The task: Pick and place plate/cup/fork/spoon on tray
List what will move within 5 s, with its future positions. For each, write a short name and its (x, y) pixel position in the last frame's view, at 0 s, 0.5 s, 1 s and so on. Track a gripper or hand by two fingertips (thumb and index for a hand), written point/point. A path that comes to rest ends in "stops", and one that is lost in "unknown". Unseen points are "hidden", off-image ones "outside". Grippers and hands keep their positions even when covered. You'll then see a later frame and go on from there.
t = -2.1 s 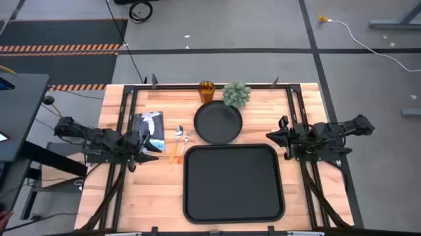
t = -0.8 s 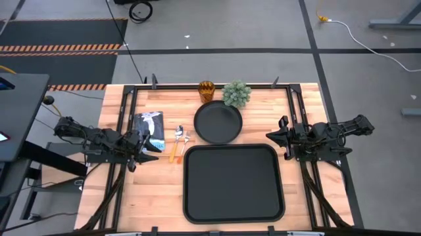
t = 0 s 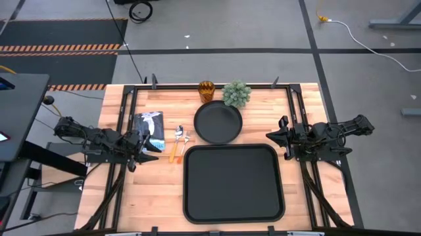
robot's left gripper: (161, 152)/(158, 158) (159, 142)/(157, 148) (159, 139)/(158, 145) (156, 129)/(157, 137) (148, 130)/(150, 139) (146, 120)/(148, 128) (158, 119)/(160, 126) (167, 116)/(169, 122) (170, 114)/(173, 121) (175, 111)/(179, 118) (177, 108)/(182, 115)
robot's right gripper: (266, 135)/(266, 134) (275, 125)/(275, 124) (281, 118)/(281, 117) (277, 107)/(277, 106) (271, 104)/(271, 104) (259, 104)/(259, 104) (235, 105)/(235, 105) (218, 106)/(220, 102) (208, 101)/(212, 93) (206, 96)/(212, 84) (210, 95)/(215, 82)

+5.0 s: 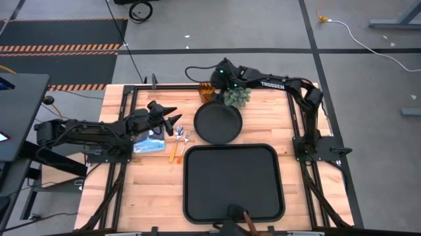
amber plastic cup: (207, 91) (206, 91) (205, 92) (204, 92) (202, 93) (199, 94) stops
hand on the right: (238, 227)/(245, 212) (237, 226)/(242, 210) (235, 225)/(239, 209) (234, 225)/(236, 209) (232, 226)/(233, 210) (230, 226)/(229, 211) (228, 226)/(226, 211) (226, 226)/(224, 213) (227, 228)/(225, 213) (229, 230)/(228, 214) (231, 233)/(232, 215)
robot's left gripper: (177, 108)/(182, 115) (177, 106)/(182, 113) (181, 104)/(186, 109) (187, 98)/(191, 103) stops
robot's right gripper: (210, 95)/(215, 82) (211, 98)/(214, 85) (208, 98)/(212, 85) (207, 98)/(210, 85) (205, 102)/(208, 89) (202, 104)/(204, 90) (201, 104)/(203, 91) (198, 105)/(201, 92) (198, 104)/(200, 92) (201, 104)/(203, 91) (205, 106)/(206, 92)

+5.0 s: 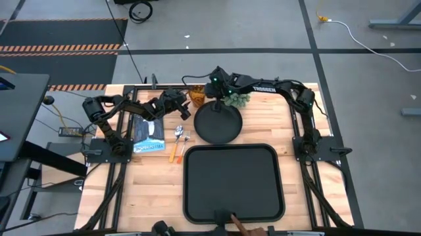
amber plastic cup: (197, 96) (197, 96) (197, 96) (197, 96) (197, 96) (197, 96) (198, 95) (200, 94) (201, 94) (200, 106) (200, 120)
hand on the right: (232, 233)/(232, 215) (225, 235)/(227, 225) (223, 235)/(223, 227) (224, 234)/(221, 223) (222, 234)/(218, 224) (221, 234)/(218, 225) (221, 233)/(219, 227) (222, 234)/(219, 230) (222, 235)/(219, 232) outside outside
robot's left gripper: (186, 96)/(190, 102) (183, 98)/(187, 103) (175, 95)/(179, 100) (168, 98)/(171, 102) (166, 100)/(169, 104) (166, 102)/(169, 106) (167, 103)/(169, 107) (167, 103)/(169, 107) (166, 104)/(169, 109) (170, 109)/(173, 113) (170, 109)/(173, 114)
robot's right gripper: (206, 105)/(207, 91) (201, 107)/(201, 93) (195, 99)/(194, 87) (201, 101)/(200, 92) (200, 103)/(198, 97) (199, 102)/(198, 98) (199, 101)/(199, 100) (200, 101)/(200, 100) (200, 100)/(200, 100) (200, 112)/(200, 112) (204, 132)/(204, 132)

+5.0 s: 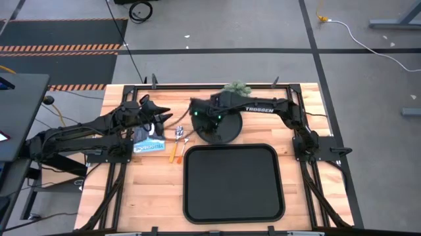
amber plastic cup: (200, 120) (205, 136) (233, 146) (257, 151) (265, 153) (267, 152) stops
robot's left gripper: (170, 109)/(173, 114) (170, 109)/(173, 114) (170, 109)/(173, 114) (170, 109)/(173, 114) (170, 109)/(173, 114) (170, 109)/(173, 114) (170, 109)/(173, 114) (170, 109)/(173, 114) (175, 117)/(176, 123) (181, 115)/(183, 119) (185, 114)/(189, 119)
robot's right gripper: (204, 132)/(204, 132) (209, 153)/(209, 153) (230, 159)/(230, 159) (253, 165)/(253, 164) (261, 163)/(261, 163) (263, 161)/(263, 161) (263, 162)/(265, 160) (263, 161)/(265, 157) (260, 159)/(264, 152) (247, 136)/(251, 128) (244, 118)/(250, 114)

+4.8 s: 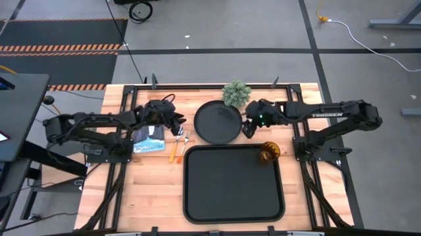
round black plate: (218, 122) (218, 122) (218, 122) (218, 122) (218, 123) (218, 124) (217, 125) (216, 133) (216, 146) (221, 164) (229, 178)
robot's right gripper: (241, 124)/(245, 118) (242, 118)/(248, 114) (238, 121)/(244, 119) (238, 122)/(241, 121) (238, 121)/(240, 120) (237, 119)/(238, 118) (236, 118)/(236, 117) (233, 119)/(233, 119) (229, 127)/(229, 127) (228, 141)/(228, 141) (231, 156)/(231, 156)

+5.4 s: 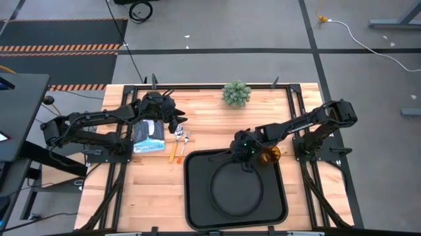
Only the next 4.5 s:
robot's left gripper: (185, 114)/(187, 119) (186, 117)/(188, 123) (190, 139)/(190, 146) (189, 141)/(190, 148) (190, 140)/(191, 147) (189, 140)/(191, 147) (183, 136)/(186, 142) (180, 135)/(185, 140) (183, 138)/(188, 141) (183, 140)/(188, 143)
robot's right gripper: (233, 163)/(233, 163) (232, 162)/(232, 160) (228, 161)/(228, 156) (226, 154)/(226, 149) (220, 153)/(220, 145) (220, 151)/(220, 142) (220, 147)/(220, 139) (221, 140)/(222, 130) (223, 141)/(225, 131) (225, 142)/(226, 133)

